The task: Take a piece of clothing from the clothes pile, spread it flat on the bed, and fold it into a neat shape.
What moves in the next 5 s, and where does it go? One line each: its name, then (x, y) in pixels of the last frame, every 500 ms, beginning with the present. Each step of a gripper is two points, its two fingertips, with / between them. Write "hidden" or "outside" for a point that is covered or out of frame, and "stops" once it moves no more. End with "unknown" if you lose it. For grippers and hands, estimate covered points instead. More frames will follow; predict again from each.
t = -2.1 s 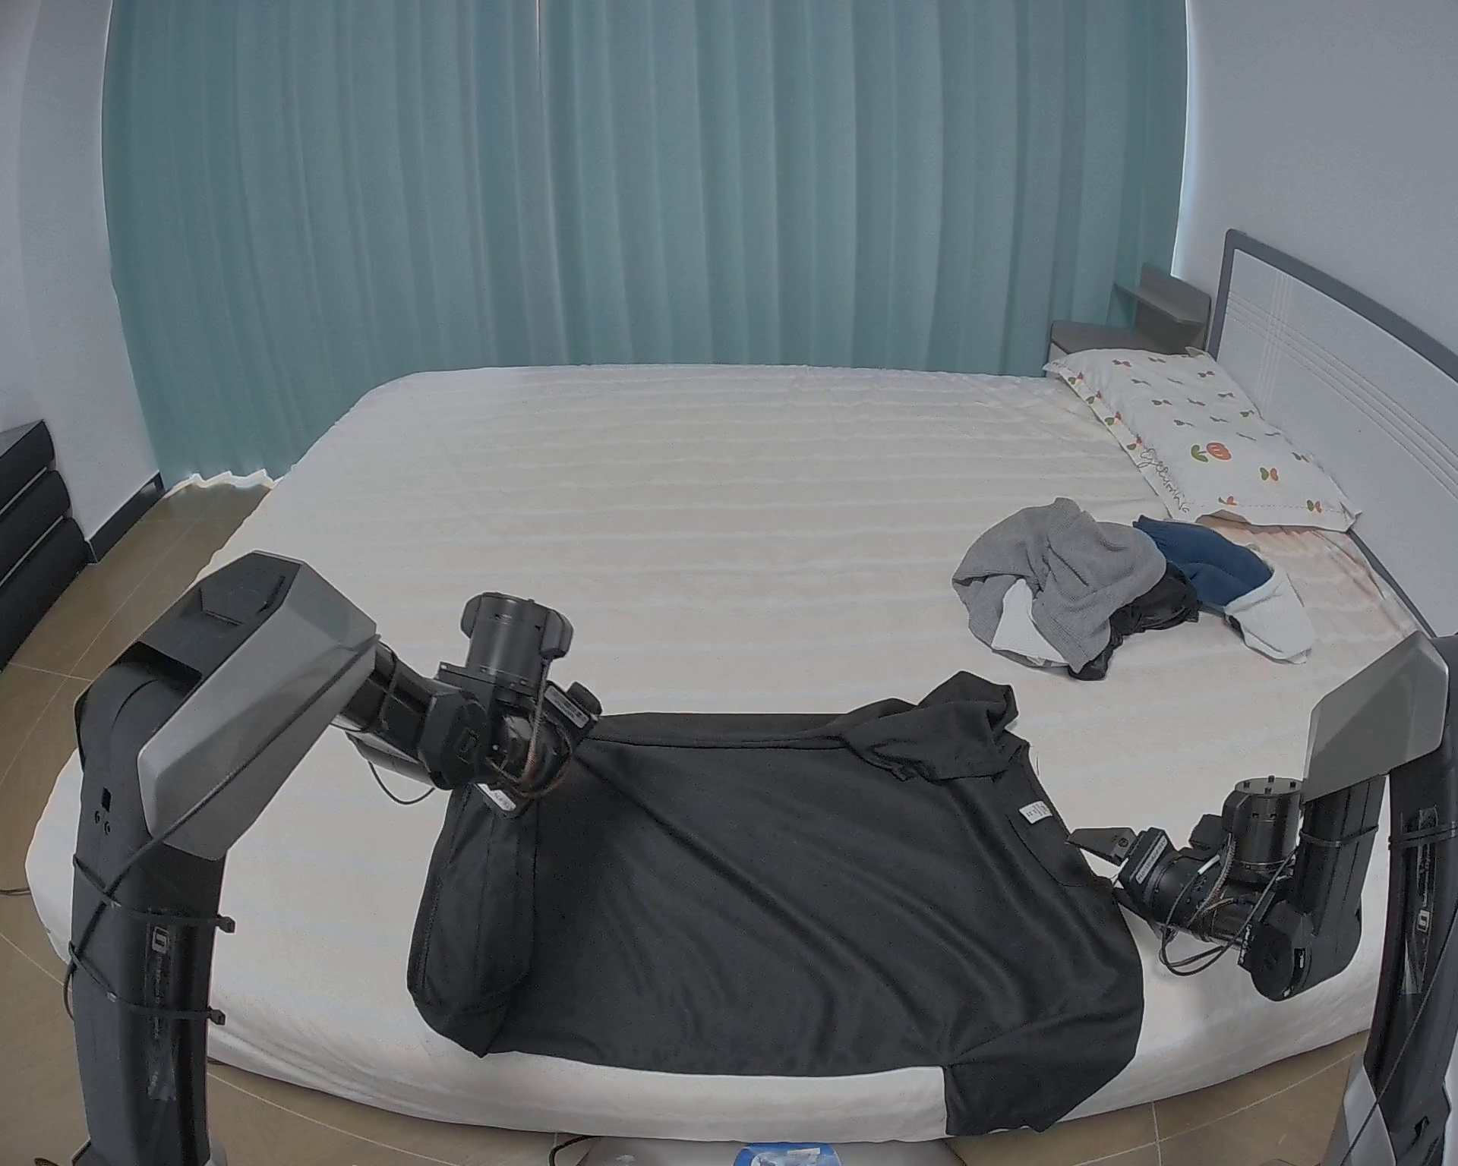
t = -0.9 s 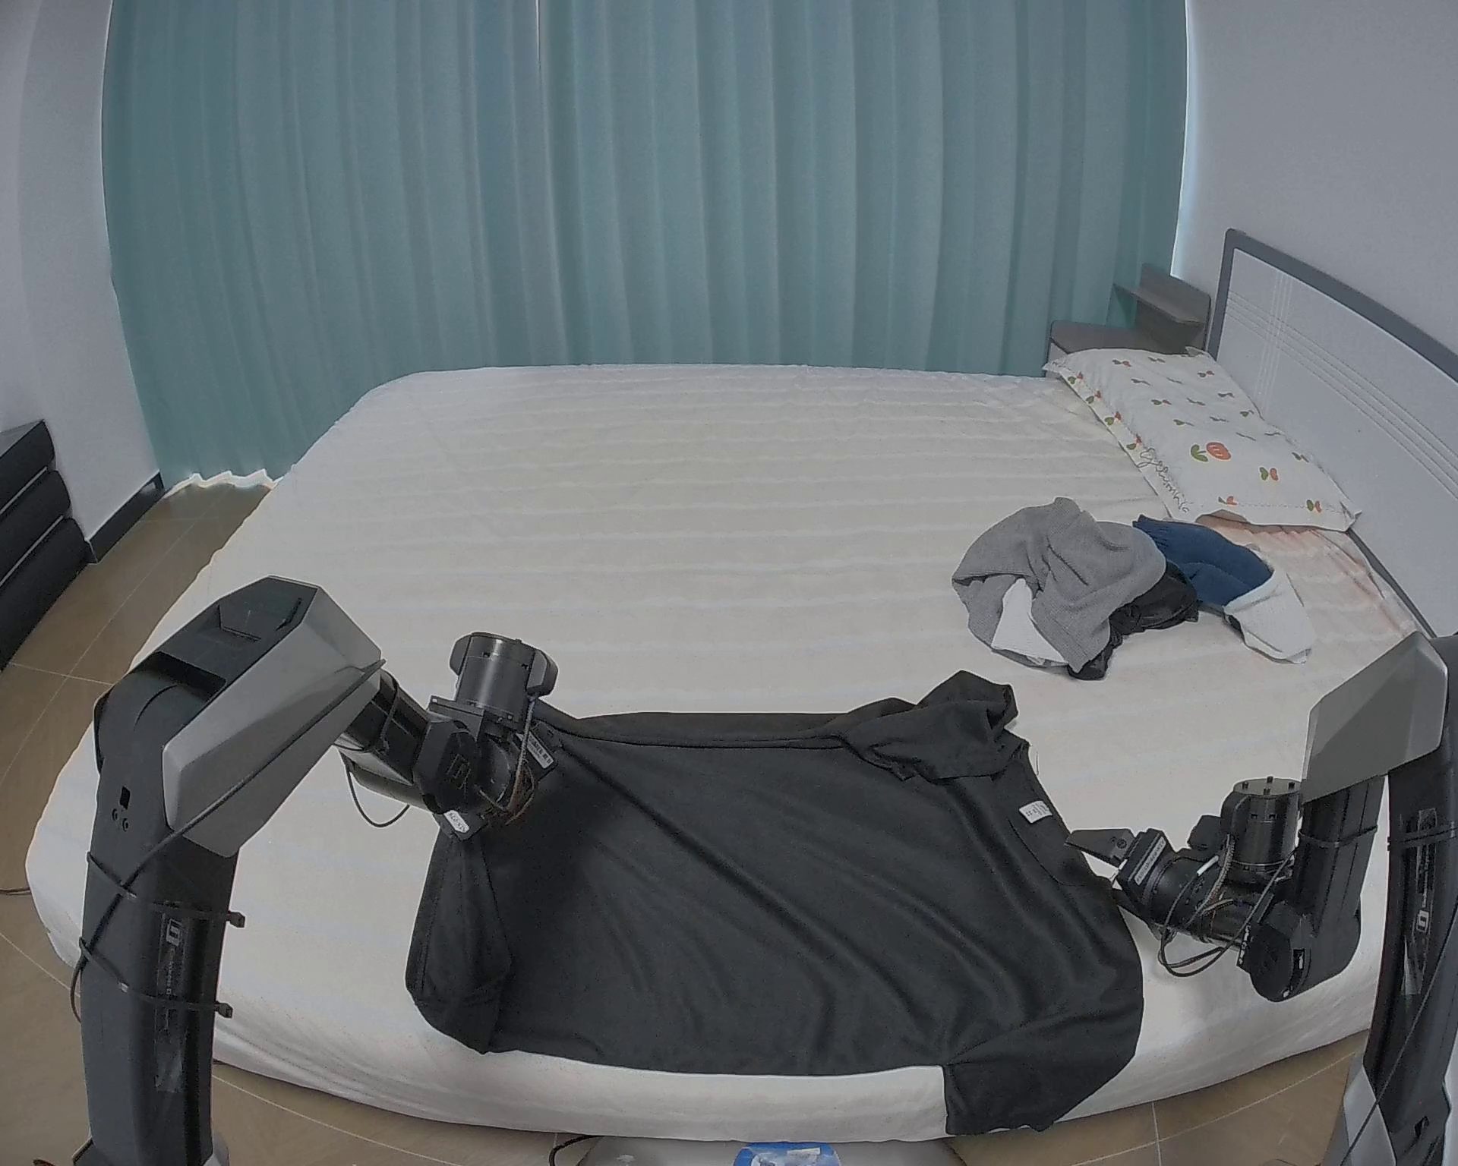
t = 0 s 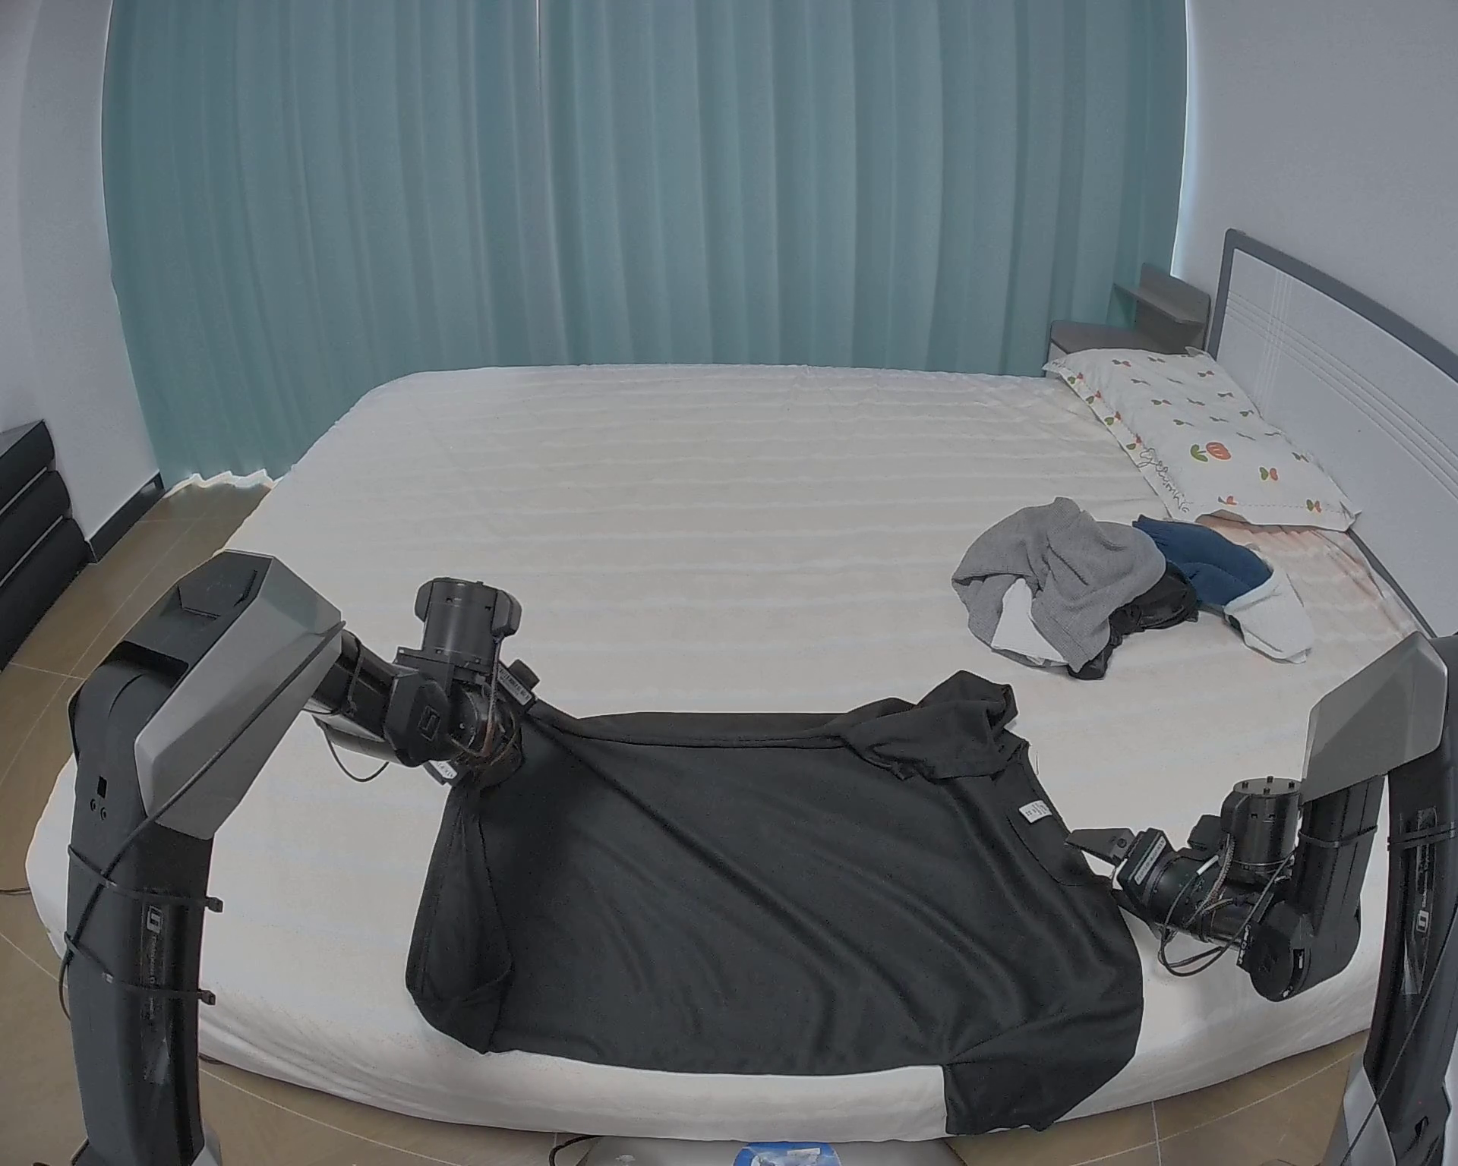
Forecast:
robot's left gripper: (462, 752)/(526, 683) (536, 750)/(601, 683) (530, 759)/(593, 693) (485, 745)/(546, 683) (442, 722)/(498, 656) (429, 737)/(483, 670) (445, 768)/(505, 696) (473, 857)/(563, 813) (511, 917)/(611, 885) (461, 924)/(563, 912) (364, 893)/(461, 887)

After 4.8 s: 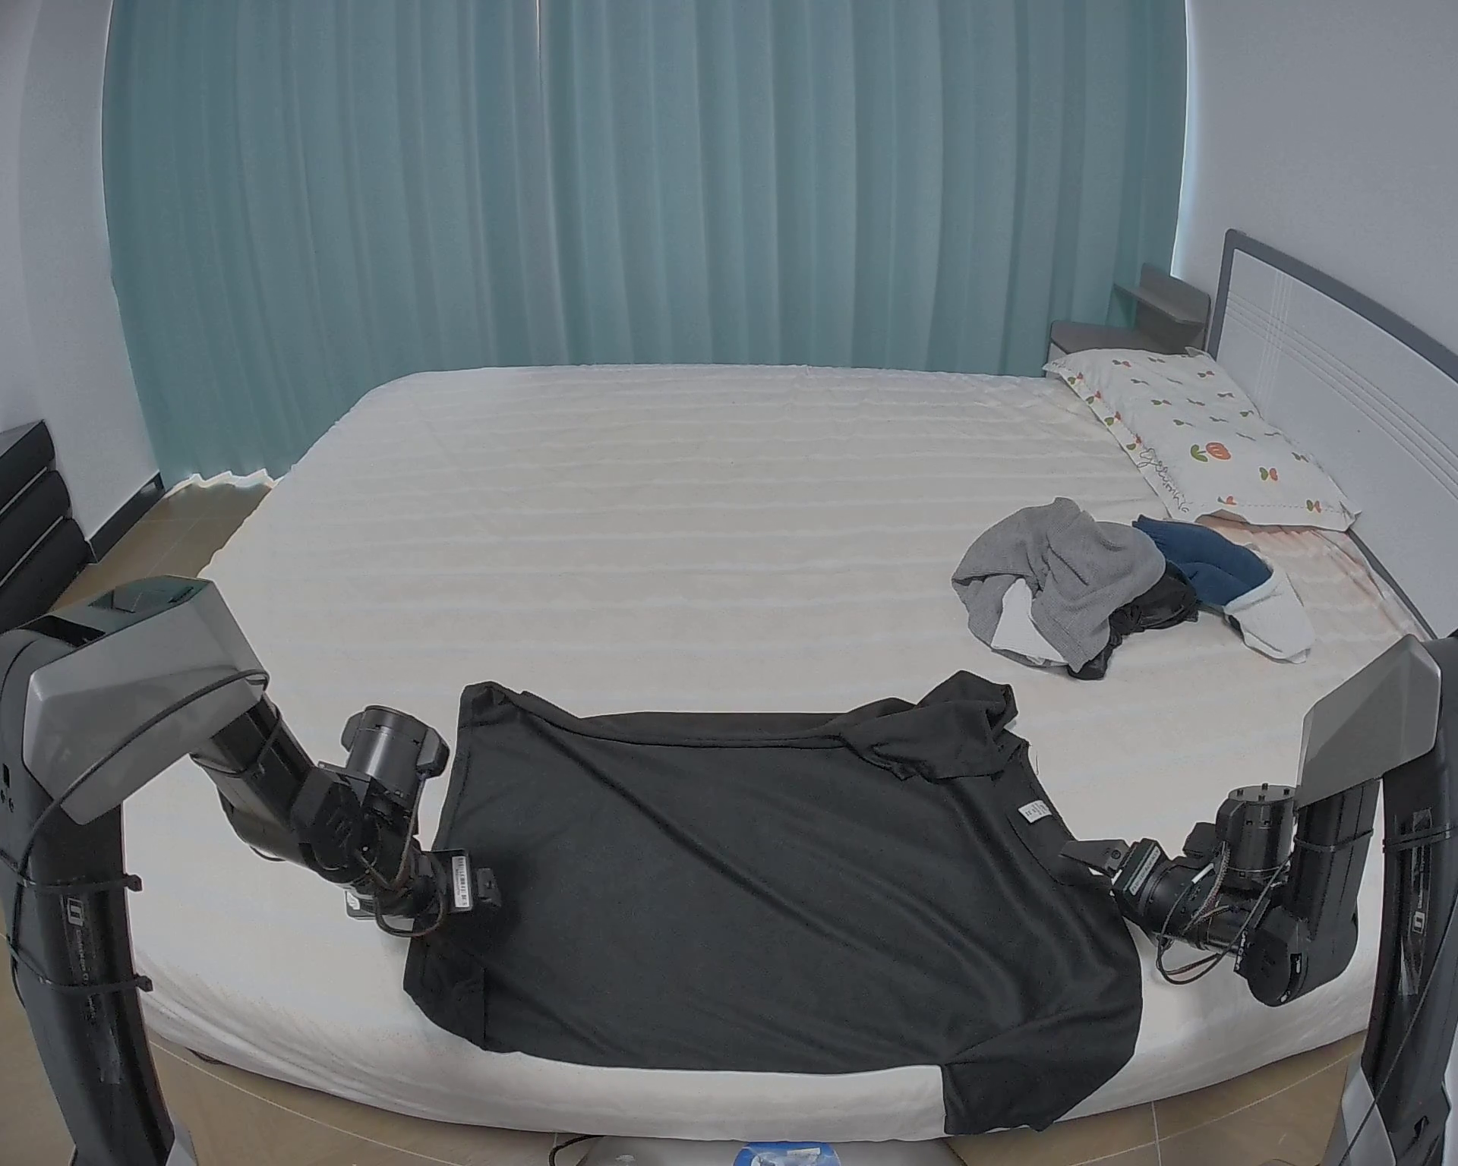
black T-shirt: (779, 886) (779, 886) (779, 886) (792, 871) (812, 854) stops
robot's left gripper: (384, 904)/(482, 900) (377, 899)/(477, 893) (421, 917)/(526, 911) (452, 917)/(550, 877) (453, 941)/(554, 908) (499, 953)/(516, 948) (459, 968)/(464, 967) (464, 964)/(470, 963) (467, 965)/(473, 964) (466, 967)/(472, 966) (440, 977)/(497, 964)
robot's right gripper: (1069, 841)/(1112, 893) (1069, 841)/(1112, 893) (1069, 841)/(1112, 893) (1069, 841)/(1112, 893) (1069, 842)/(1112, 893) (1068, 843)/(1112, 894) (1068, 843)/(1111, 894) (1086, 866)/(1141, 900) (1112, 898)/(1170, 916) (1161, 892)/(1165, 893) (1163, 878)/(1166, 879)

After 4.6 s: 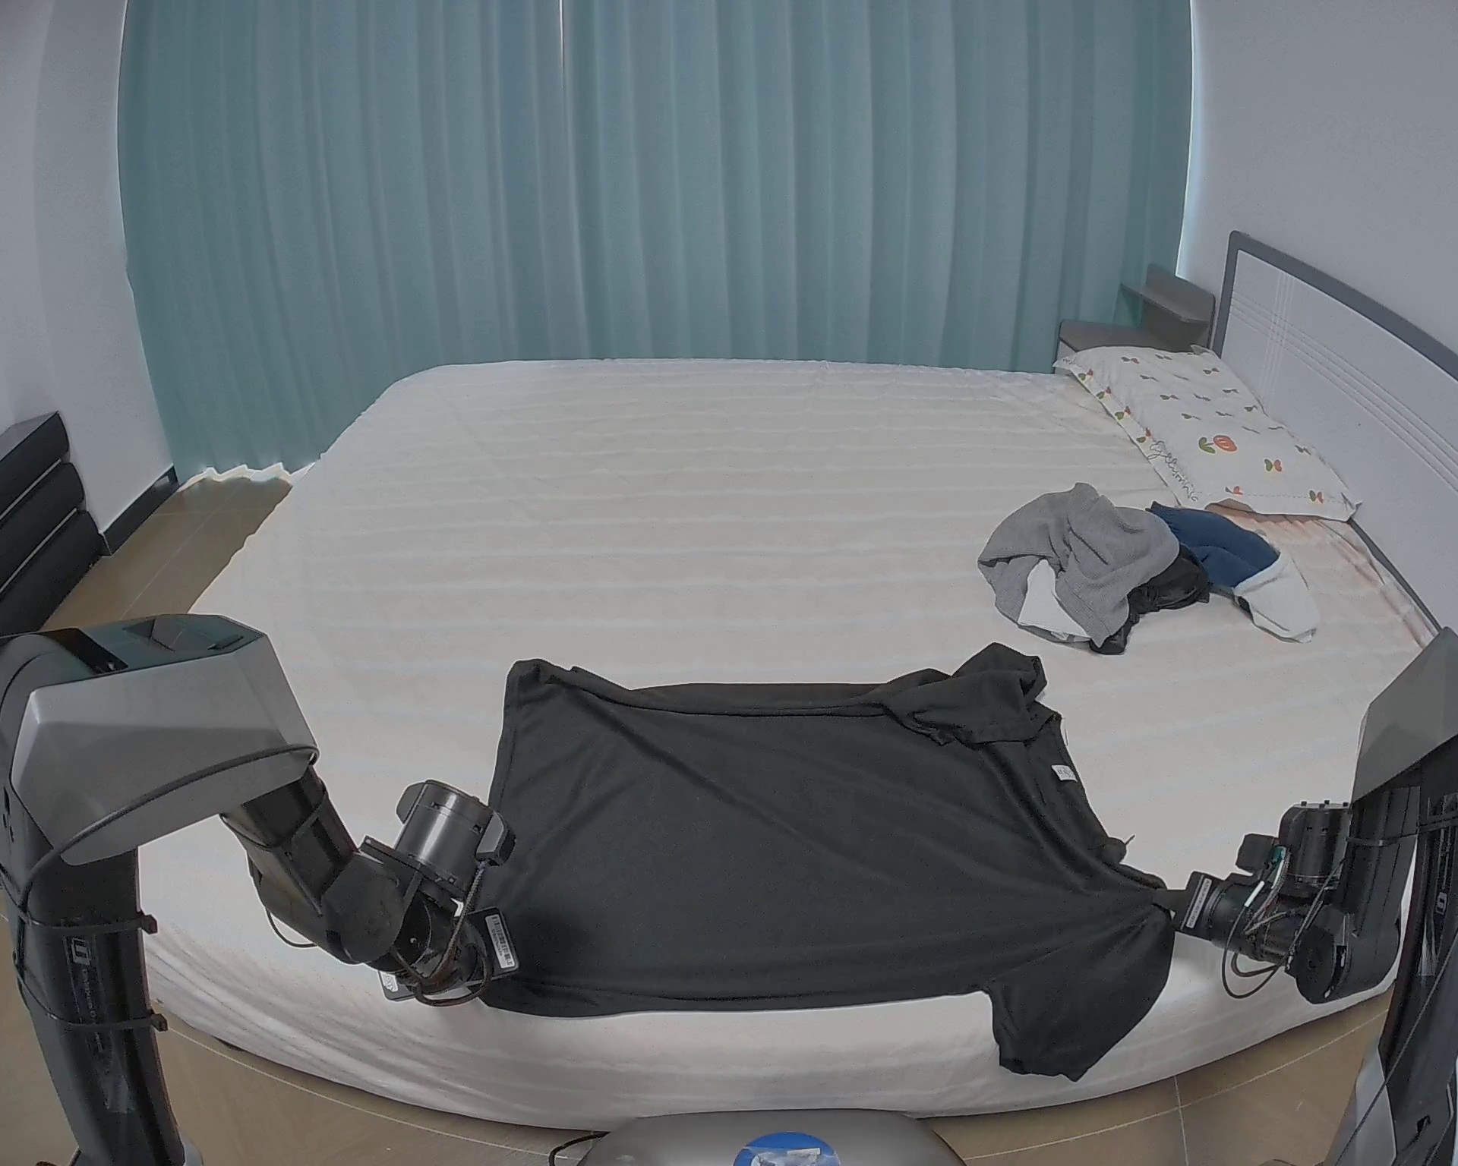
black T-shirt: (818, 845) (818, 844) (818, 843) (818, 843) (816, 844) (811, 846) (808, 848) (806, 849) (809, 849) (776, 855) (756, 859)
robot's left gripper: (466, 968)/(472, 967) (421, 981)/(510, 961) (433, 977)/(534, 948) (452, 977)/(537, 953) (462, 979)/(467, 978) (450, 977)/(456, 977) (438, 980)/(445, 979) (408, 967)/(507, 941) (441, 942)/(539, 902) (448, 934)/(546, 893) (445, 922)/(539, 873)
robot's right gripper: (1165, 881)/(1169, 882) (1162, 879)/(1165, 880) (1158, 881)/(1161, 883) (1155, 882)/(1158, 884) (1156, 883)/(1159, 885) (1149, 904)/(1153, 905) (1146, 919)/(1152, 920) (1128, 866)/(1184, 891) (1129, 841)/(1183, 869) (1123, 847)/(1178, 874) (1111, 855)/(1167, 881)

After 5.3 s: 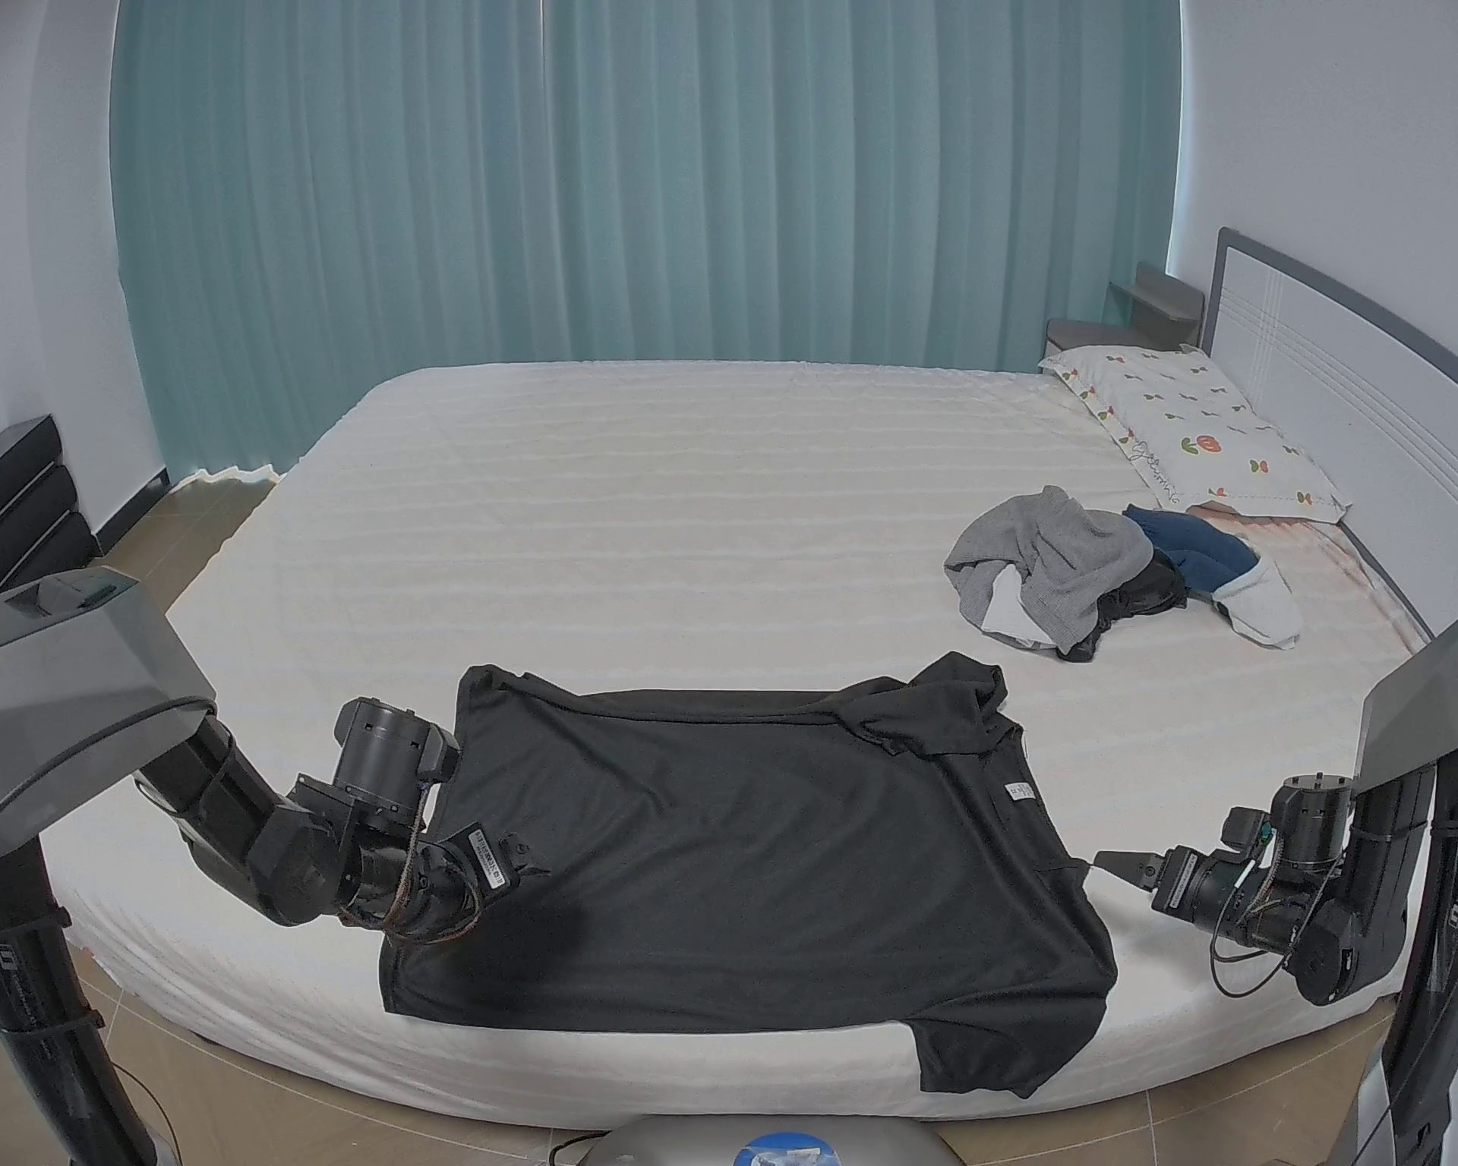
black T-shirt: (756, 859) (756, 859) (774, 864) (779, 883) (779, 900) (779, 900) (780, 894) stops
robot's right gripper: (1098, 848)/(1156, 872) (1084, 849)/(1143, 871) (1078, 838)/(1136, 861) (1014, 769)/(1076, 802) (922, 735)/(984, 784) (890, 726)/(954, 778) (895, 634)/(959, 687) (912, 575)/(975, 619) (967, 626)/(1030, 666) (974, 647)/(1036, 685) (1010, 658)/(1013, 660)

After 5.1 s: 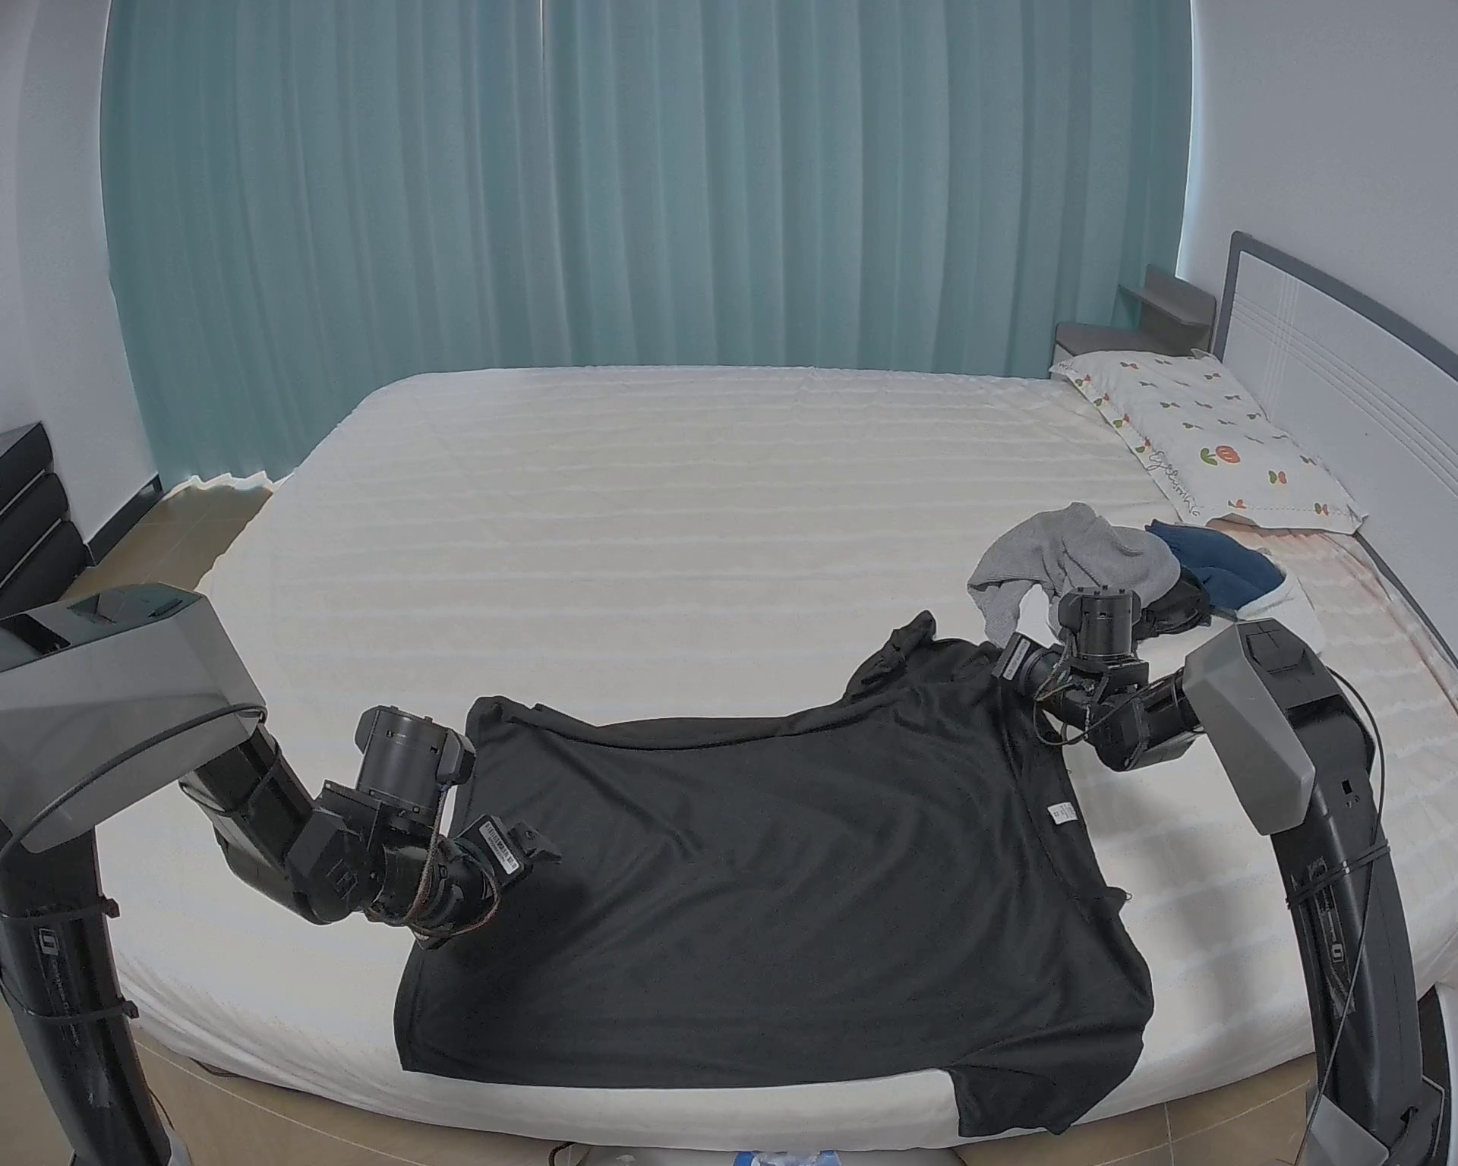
black T-shirt: (784, 886) (786, 880) (786, 881) (786, 881) (786, 881) (786, 881) (783, 880) (777, 877) (774, 874) (770, 859) (770, 857)
robot's left gripper: (475, 922)/(555, 859) (476, 919)/(554, 854) (470, 841)/(536, 763) (476, 731)/(535, 659) (445, 724)/(500, 655) (457, 731)/(513, 664) (481, 712)/(497, 694) (461, 692)/(464, 689) (460, 692)/(463, 688) (441, 669)/(444, 665) (440, 669)/(443, 665)
robot's right gripper: (1018, 647)/(1021, 649) (1029, 640)/(1032, 642) (1003, 629)/(1057, 664) (1008, 623)/(1066, 670) (1014, 622)/(1072, 671) (1013, 630)/(1070, 678) (1009, 640)/(1067, 687) (997, 637)/(1055, 682) (1022, 662)/(1031, 669) (1034, 623)/(1038, 625) (1029, 631)/(1032, 633)

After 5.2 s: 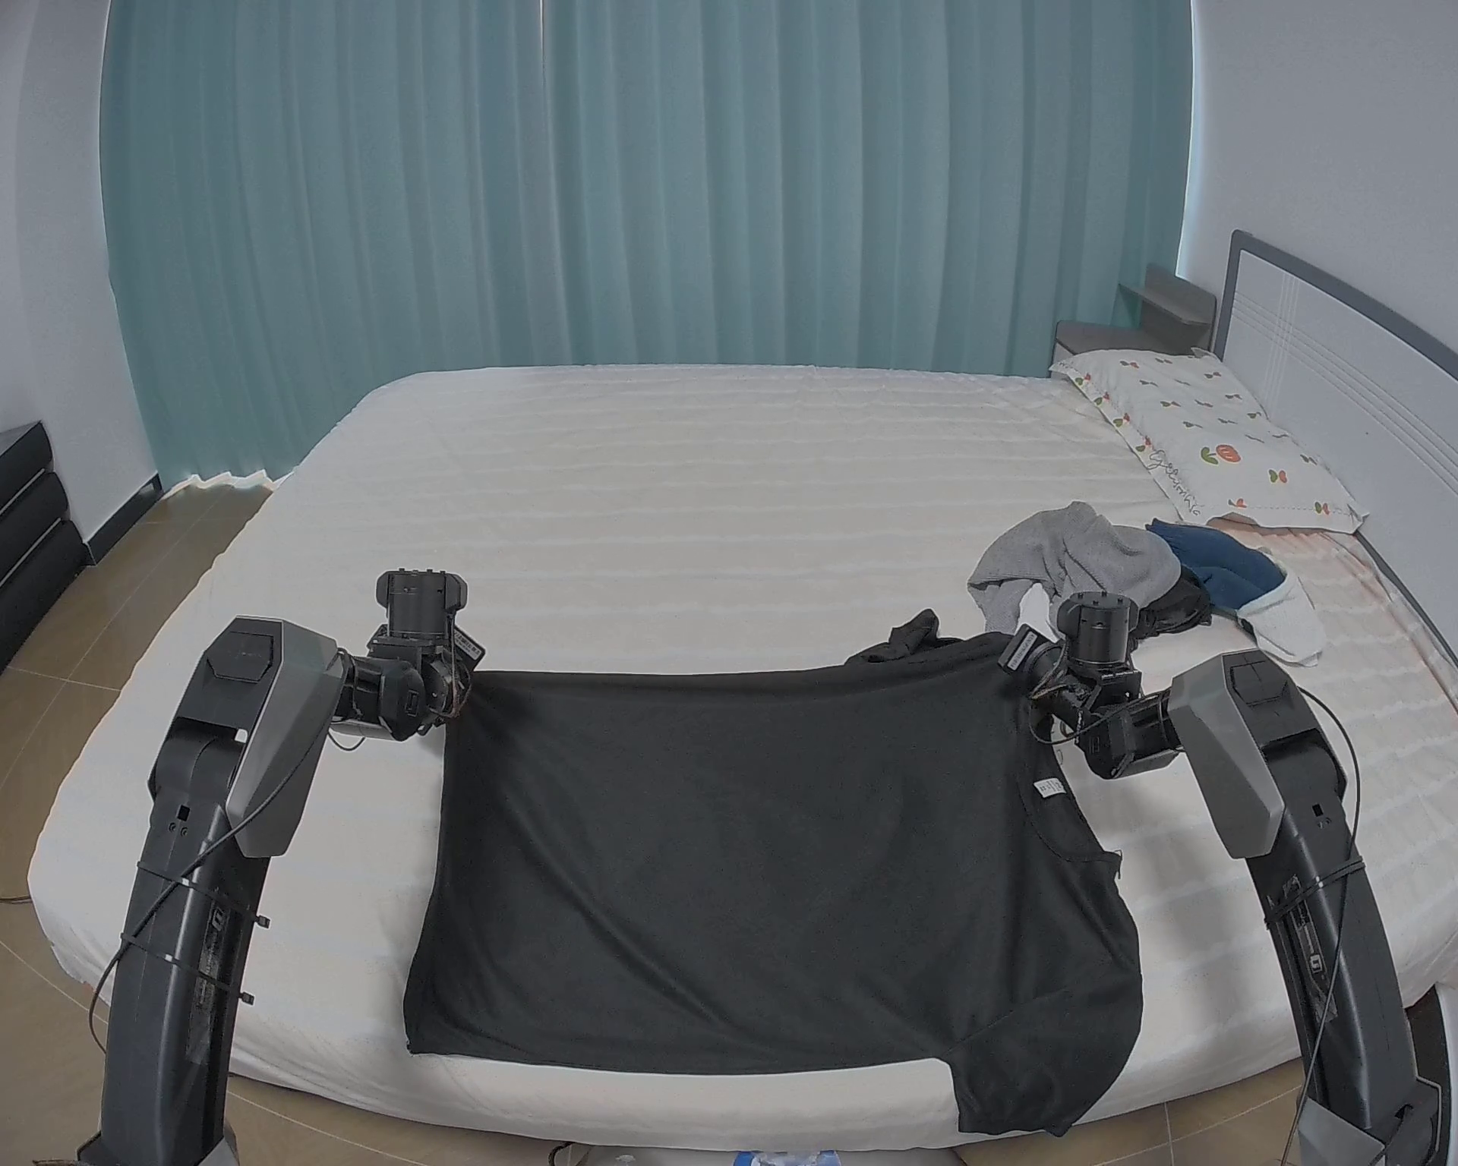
black T-shirt: (770, 859) (770, 863) (770, 863) (770, 863) (771, 853) (774, 827) (777, 802) (758, 799) (743, 797) stops
robot's left gripper: (444, 675)/(447, 671) (428, 702)/(465, 654) (423, 737)/(473, 668) (420, 723)/(471, 645) (419, 843)/(479, 764) (413, 898)/(476, 817) (422, 918)/(489, 839) (436, 920)/(505, 842) (415, 941)/(494, 879) (373, 960)/(453, 914) (390, 968)/(434, 945)
robot's right gripper: (1027, 639)/(1030, 642) (999, 626)/(1058, 666) (1022, 634)/(1081, 677) (1051, 696)/(1112, 743) (1104, 785)/(1160, 835) (1122, 840)/(1169, 885) (1113, 884)/(1160, 927) (1108, 891)/(1156, 934) (1101, 900)/(1149, 942) stops

